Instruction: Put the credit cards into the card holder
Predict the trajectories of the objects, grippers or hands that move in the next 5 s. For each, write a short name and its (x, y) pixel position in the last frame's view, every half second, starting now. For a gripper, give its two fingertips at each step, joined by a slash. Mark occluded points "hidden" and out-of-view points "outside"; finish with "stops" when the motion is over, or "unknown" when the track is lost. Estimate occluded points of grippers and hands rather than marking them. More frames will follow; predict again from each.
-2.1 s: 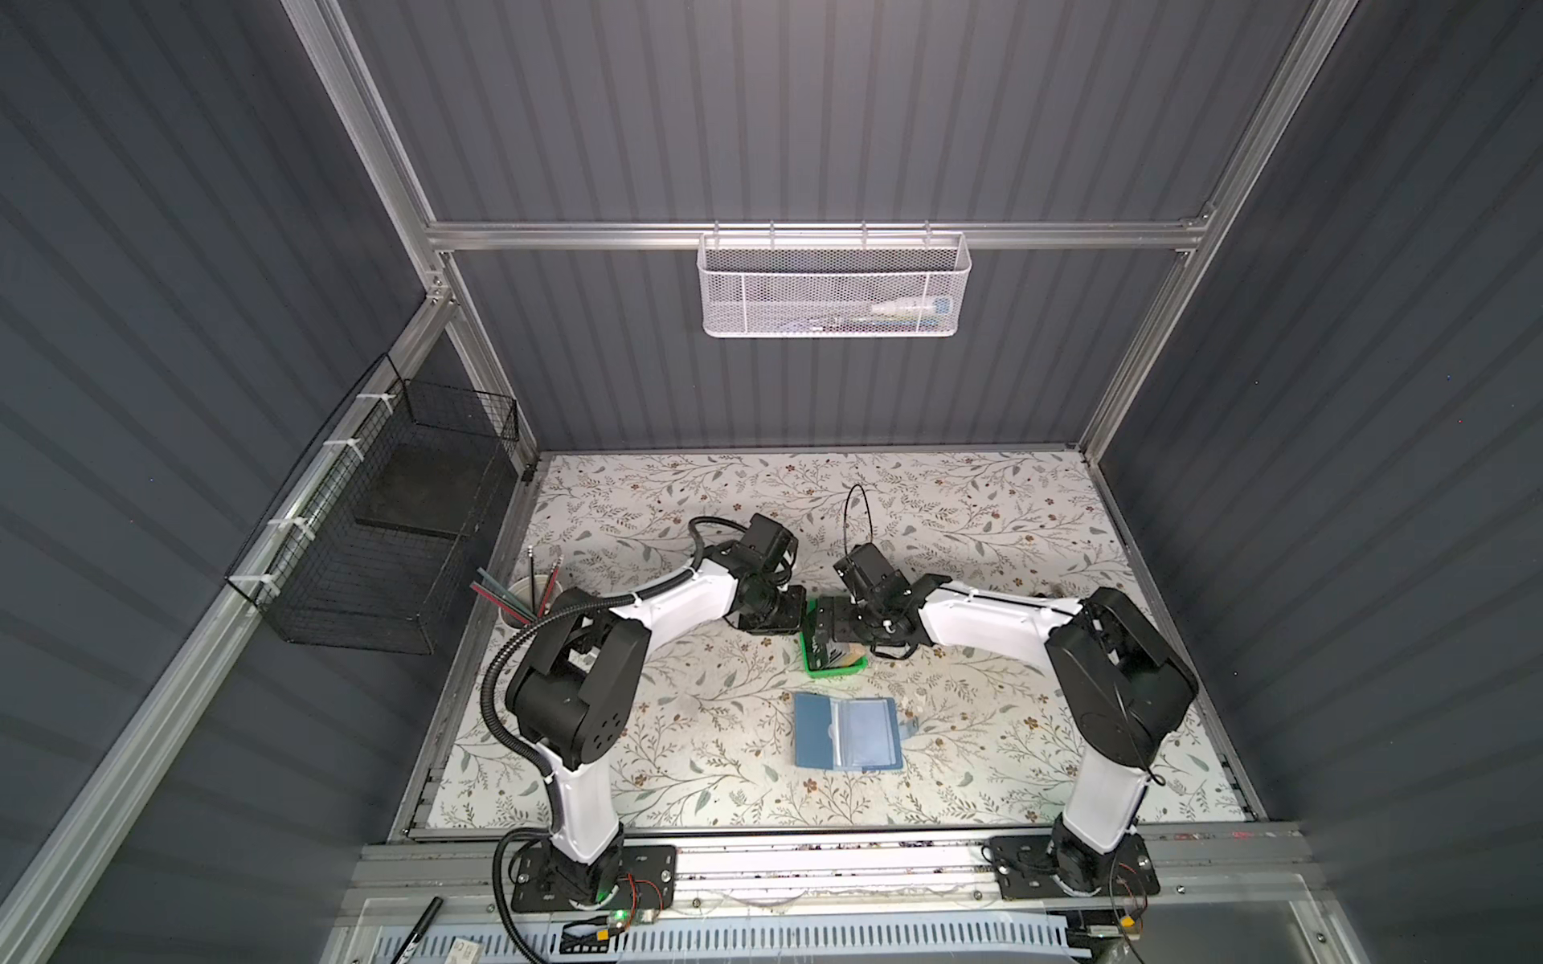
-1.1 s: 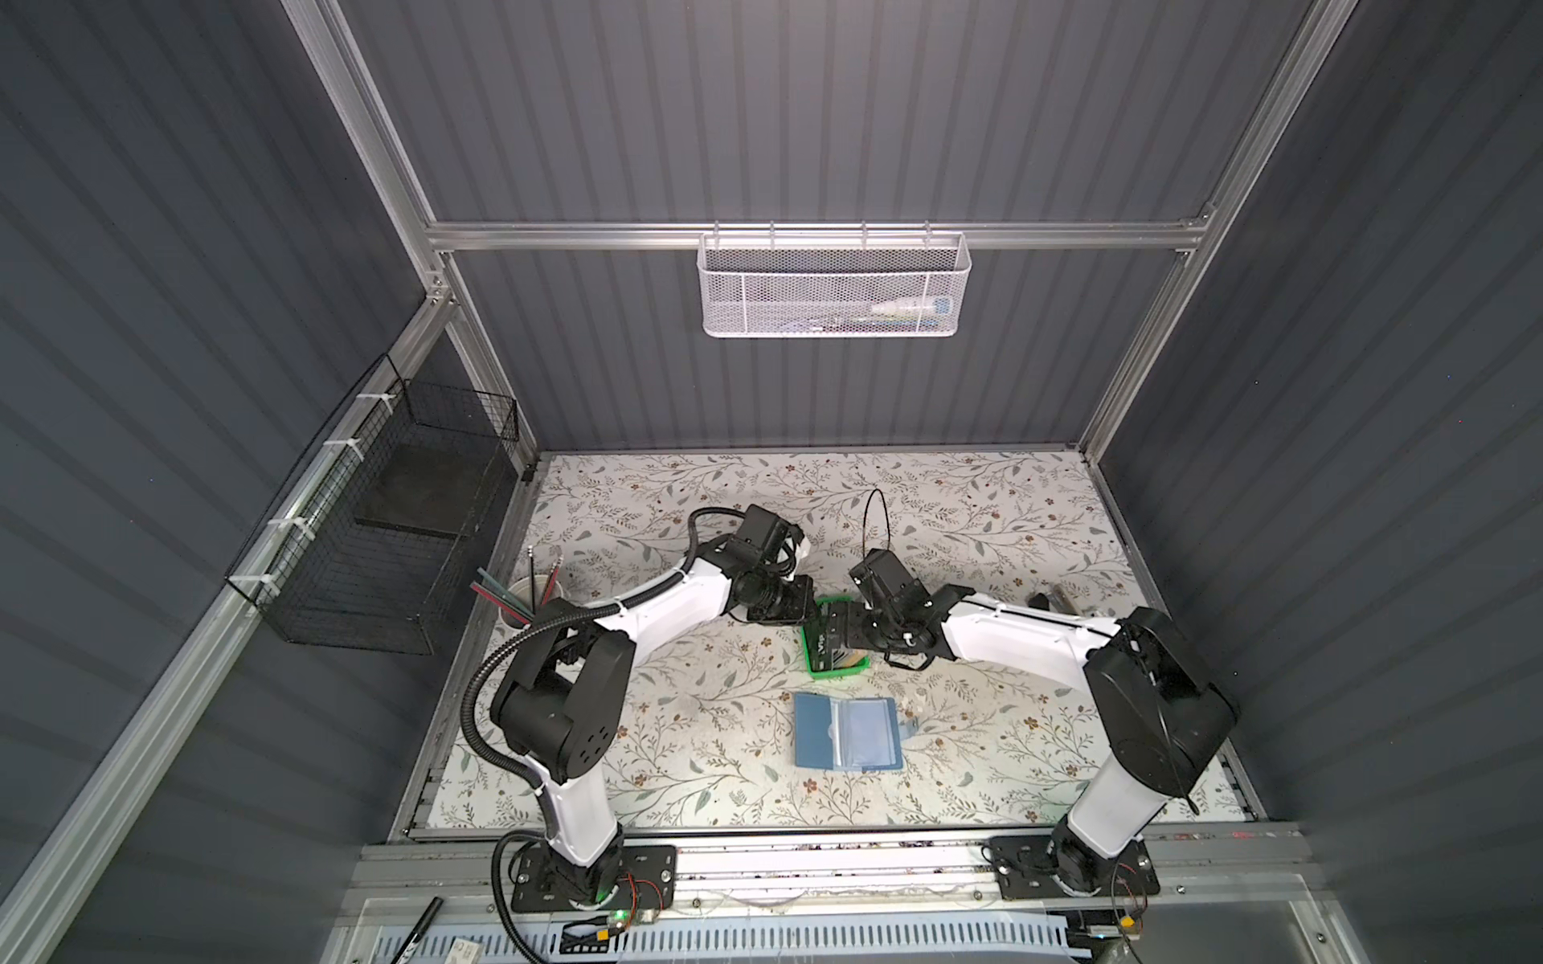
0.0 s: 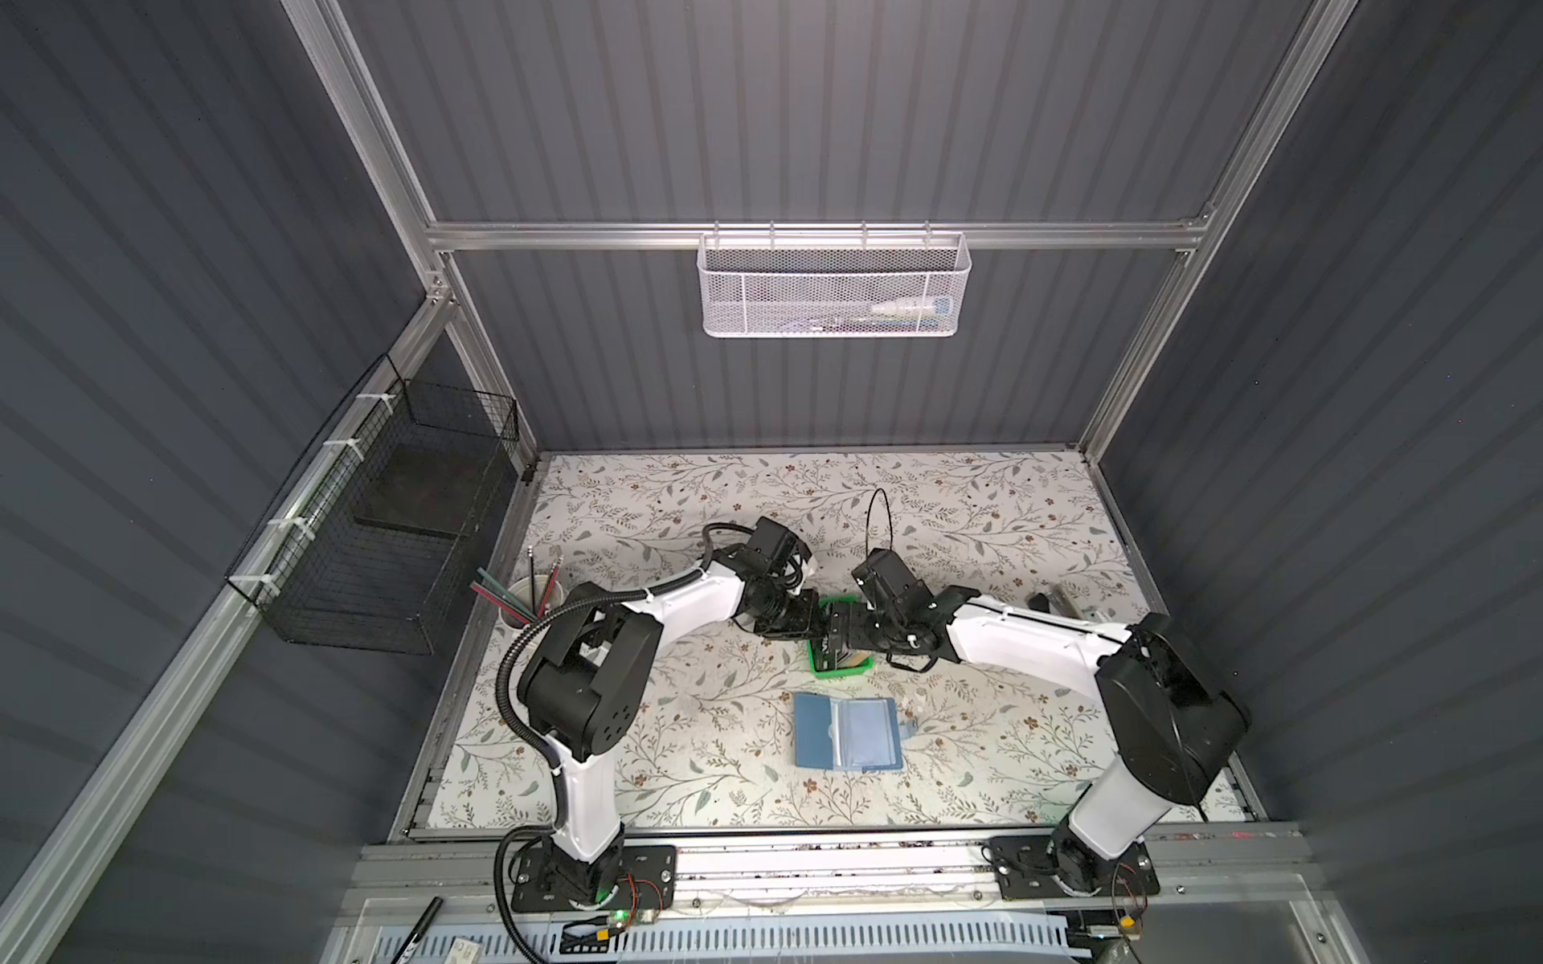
black credit card: (834, 636) (834, 634) (834, 634) (833, 634) (832, 634) (836, 633) (852, 636) (877, 646) (896, 677) stops
left gripper: (817, 634)/(820, 622) (820, 634)/(822, 622) (820, 634)/(822, 622) (820, 634)/(822, 622) (820, 634)/(822, 622) (823, 630)/(824, 618) (830, 627)/(830, 615) (837, 635)/(837, 623) (837, 667)/(837, 653) (852, 680)/(852, 666) (861, 681)/(860, 666)
right gripper: (841, 627)/(844, 641) (839, 619)/(841, 634) (837, 619)/(839, 634) (833, 622)/(835, 631) (832, 624)/(834, 631) (838, 620)/(840, 628) (856, 617)/(858, 624) (882, 623)/(882, 630) (903, 649)/(903, 656) stops

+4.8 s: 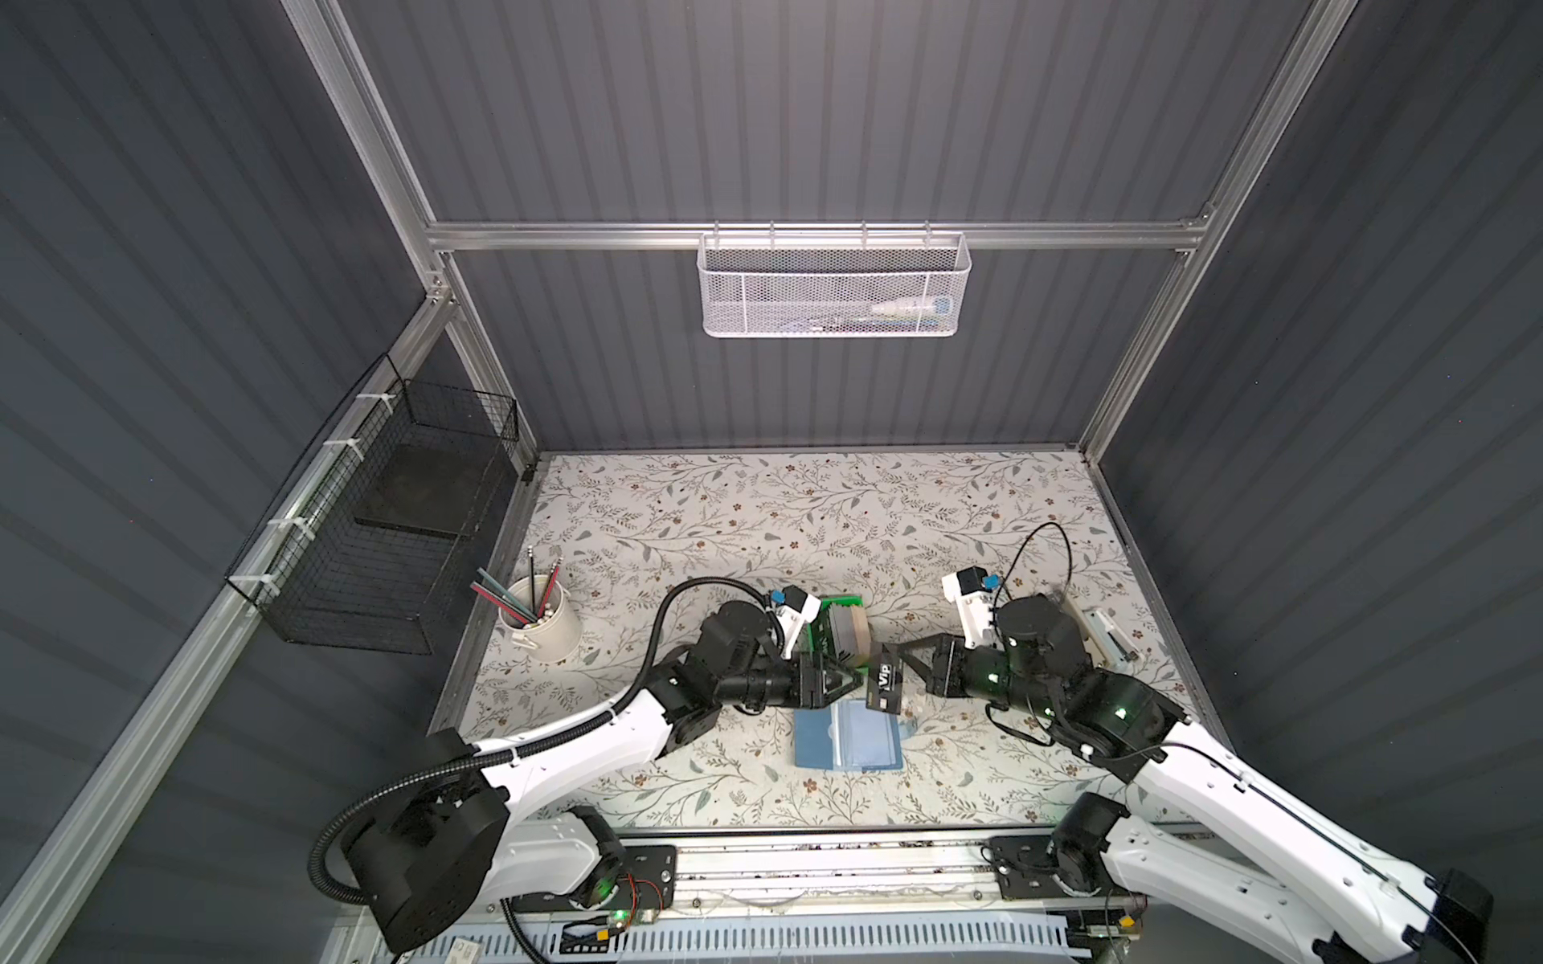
black credit card: (885, 680) (885, 672) (879, 680) (868, 688) (851, 698) (837, 704) (826, 708) (829, 706) (823, 717) stops
left gripper: (861, 684)/(861, 670) (861, 675)/(858, 660) (865, 681)/(864, 671) (860, 690)/(860, 683) (842, 703)/(842, 696) (828, 710)/(828, 703) (819, 713)/(819, 706) (821, 711)/(821, 704) (816, 719)/(816, 712) stops
right gripper: (894, 646)/(894, 653) (897, 639)/(897, 646) (894, 642)/(895, 650) (893, 654)/(896, 664) (896, 681)/(898, 691) (892, 707)/(894, 716) (884, 732)/(886, 741) (887, 739)/(889, 749) (900, 744)/(902, 754) stops

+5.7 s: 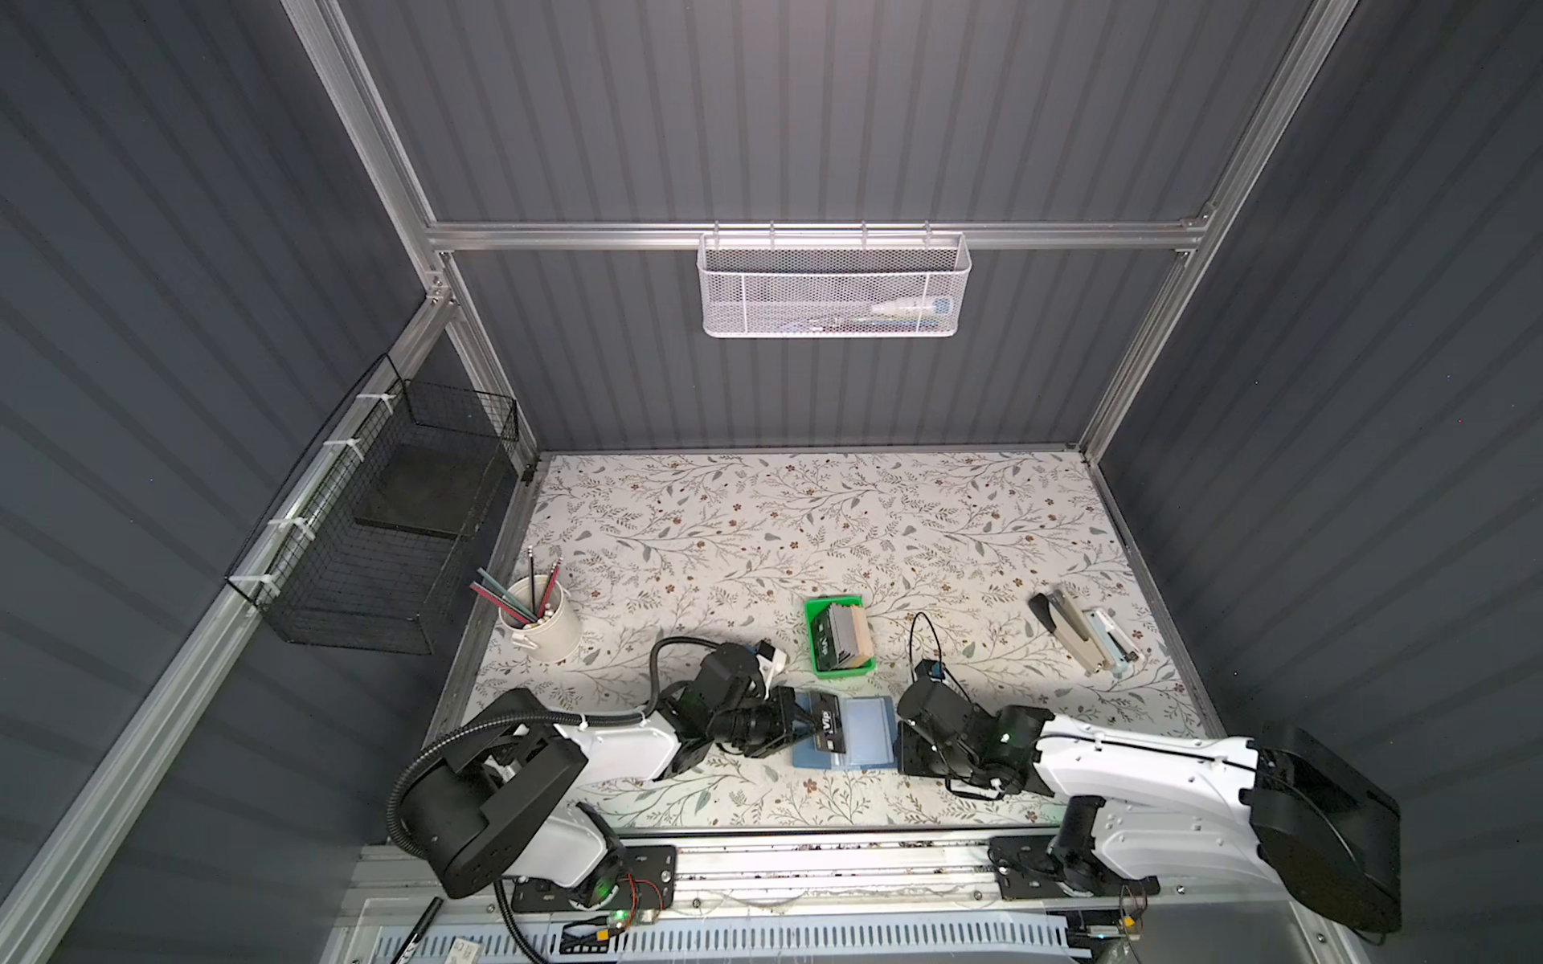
black credit card: (829, 721) (832, 725) (837, 730) (842, 733) (845, 733) (843, 736) (841, 737) (845, 737) (854, 737) stops

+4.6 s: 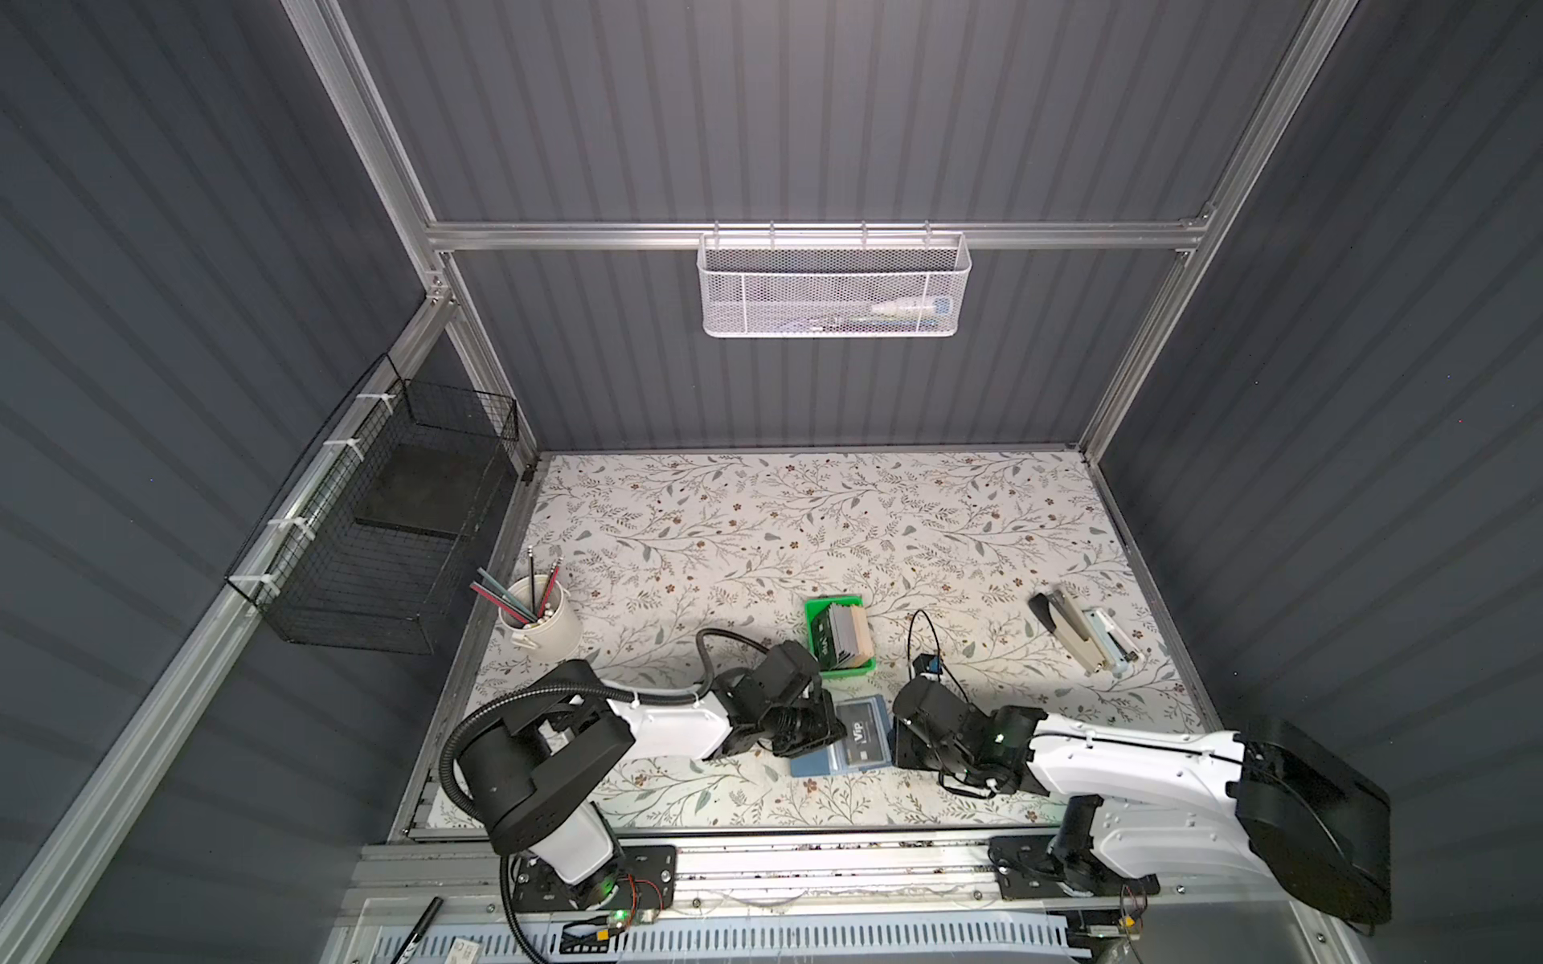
right gripper: (894, 742)/(897, 752) (897, 742)/(899, 752) (882, 722)/(884, 735) (884, 708)/(886, 722) (885, 696)/(887, 711) (890, 694)/(893, 708) (888, 701)/(890, 713) (876, 704)/(879, 716) (871, 716)/(874, 728) stops

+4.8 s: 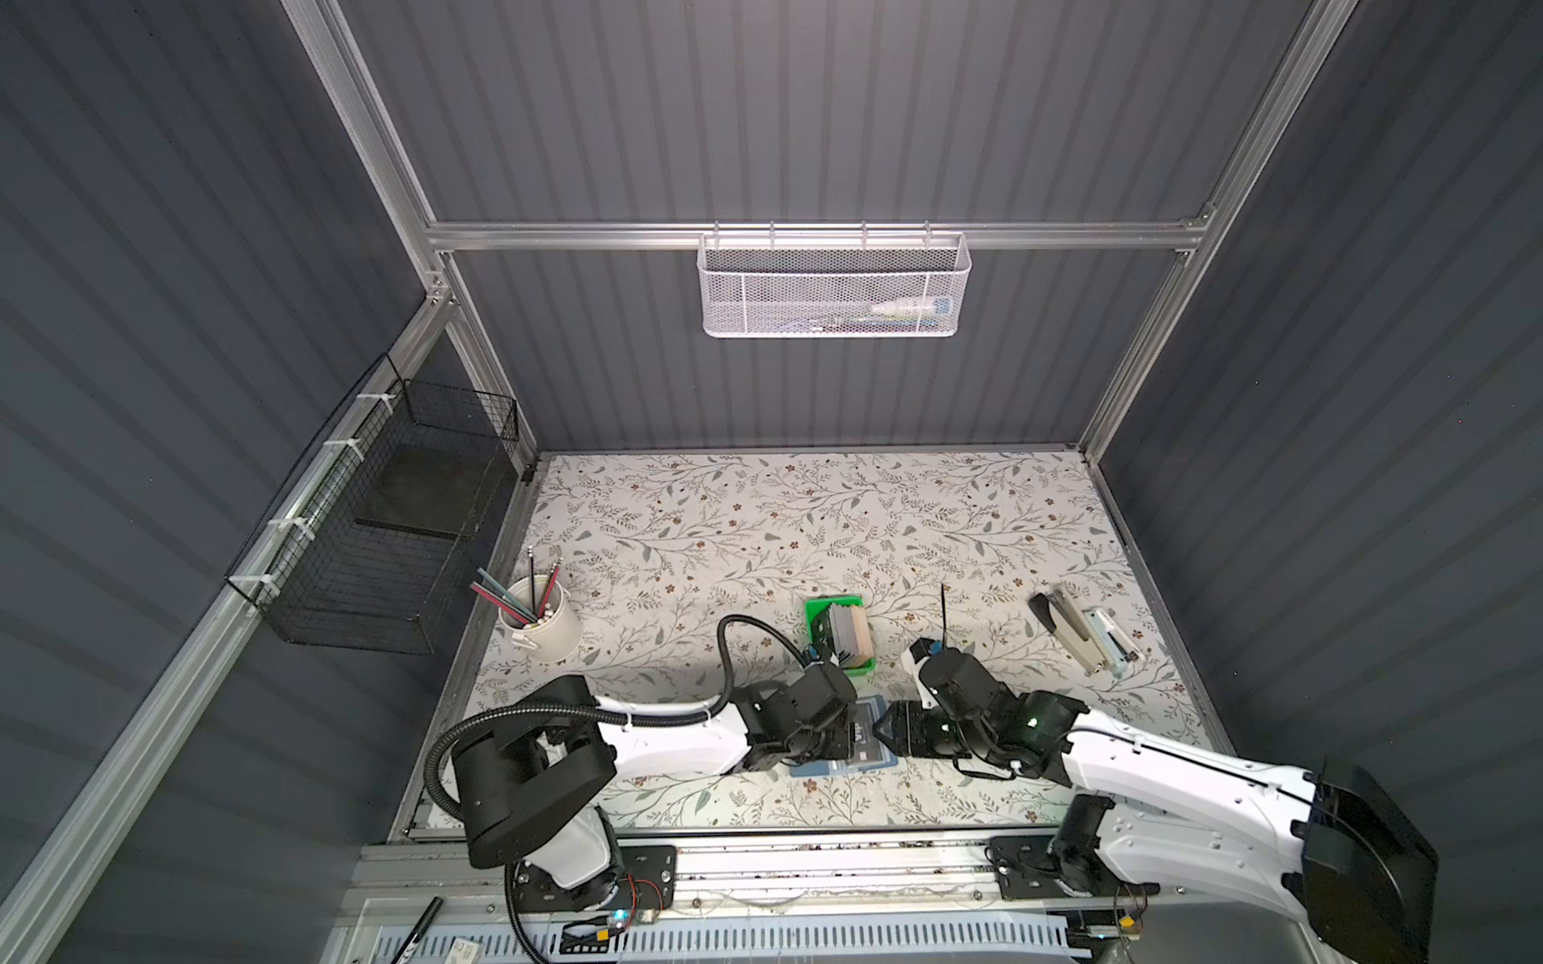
black credit card: (861, 735) (861, 735) (862, 733) (863, 733) (863, 732) (863, 730) (863, 730) (857, 730) (841, 733) (822, 737) (817, 737)
left gripper: (851, 747)/(851, 735) (851, 747)/(851, 735) (851, 747)/(851, 735) (851, 748)/(851, 736) (848, 750)/(848, 737) (846, 750)/(846, 737) (842, 750)/(842, 737) (830, 732)/(830, 720) (813, 720)/(813, 708) (796, 711)/(796, 699) (801, 710)/(801, 697)
right gripper: (873, 721)/(875, 733) (873, 722)/(875, 735) (869, 725)/(872, 737) (867, 728)/(870, 740) (865, 731)/(868, 740) (865, 733)/(867, 742) (861, 735)/(864, 742) (853, 731)/(855, 740) (832, 732)/(834, 742) (808, 735)/(810, 745) (806, 727)/(811, 741)

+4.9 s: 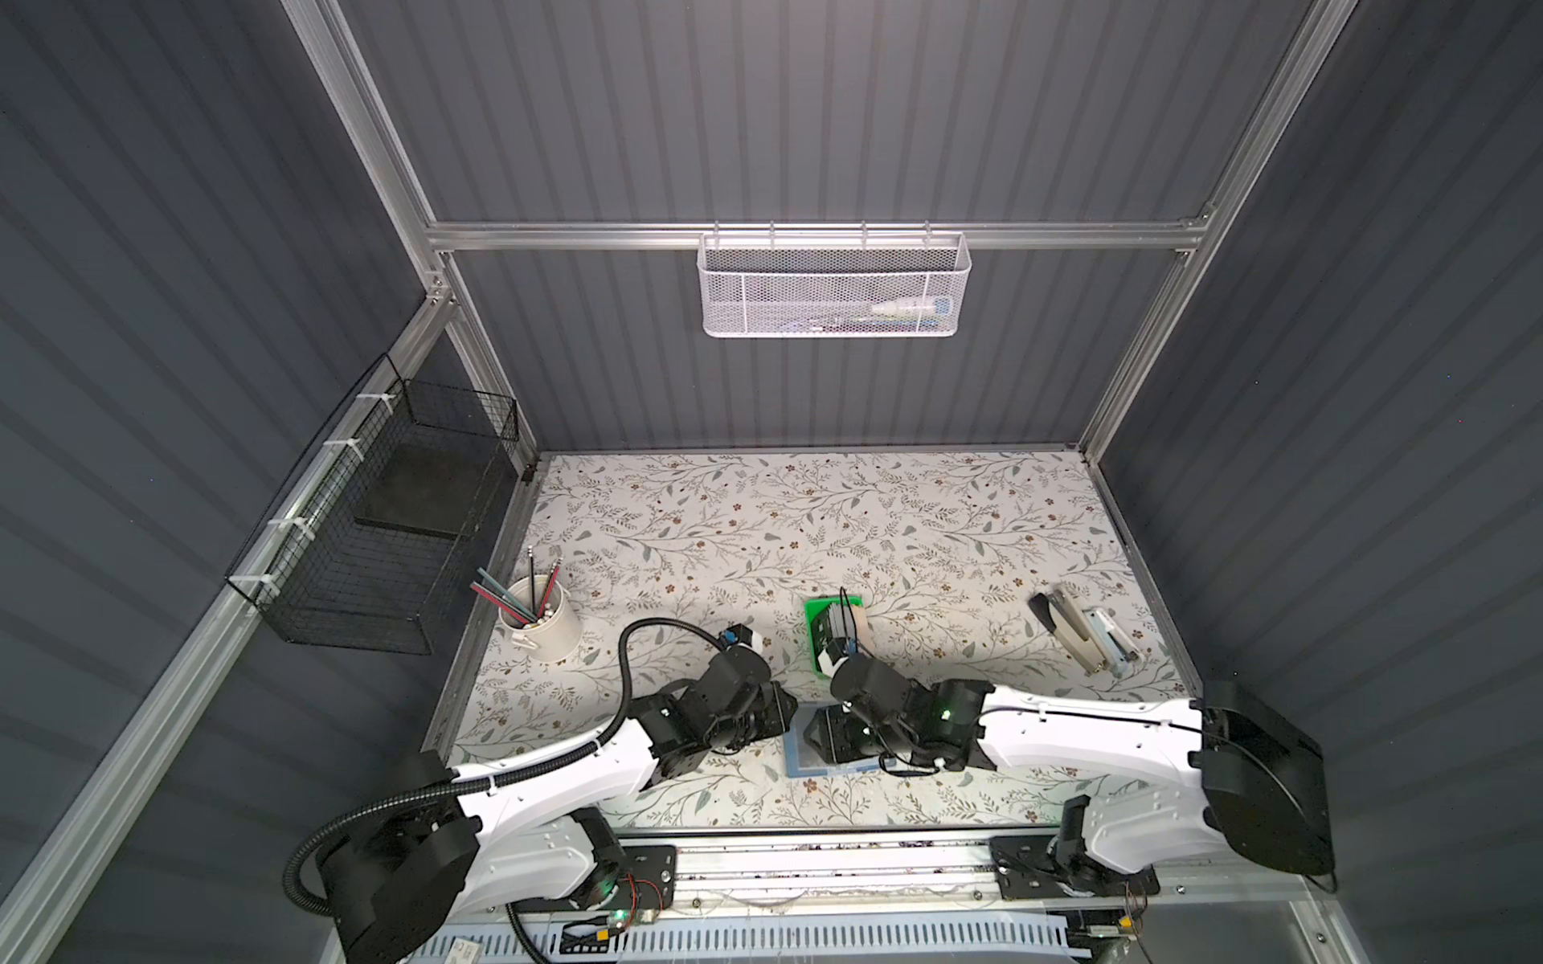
left gripper: (798, 711)/(798, 699) (823, 700)/(823, 688) (835, 703)/(835, 689) (820, 691)/(820, 679) (813, 683)/(813, 673) (810, 651)/(810, 639) (810, 616)/(810, 606) (810, 603)/(810, 593) (817, 614)/(817, 604) stops
right gripper: (803, 728)/(808, 742) (828, 721)/(831, 734) (851, 698)/(853, 710) (858, 652)/(860, 666) (863, 644)/(865, 658) (853, 629)/(855, 645) (842, 618)/(844, 636) stops

